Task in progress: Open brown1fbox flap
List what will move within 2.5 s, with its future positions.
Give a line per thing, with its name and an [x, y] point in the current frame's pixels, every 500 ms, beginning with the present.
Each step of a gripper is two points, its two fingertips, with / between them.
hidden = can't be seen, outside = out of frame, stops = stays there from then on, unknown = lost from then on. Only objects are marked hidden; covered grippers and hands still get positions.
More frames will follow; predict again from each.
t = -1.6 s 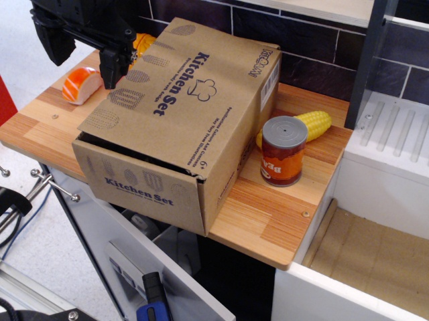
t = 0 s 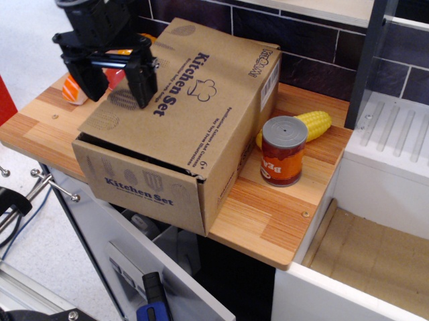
brown cardboard box flap: [184, 95] [184, 95] [185, 86] [190, 75] [213, 65] [239, 65]
black robot gripper: [95, 100]/[143, 107] [102, 100]/[156, 107] [106, 82]/[161, 86] [128, 55]/[183, 58] [184, 37]/[238, 43] [235, 40]/[289, 47]

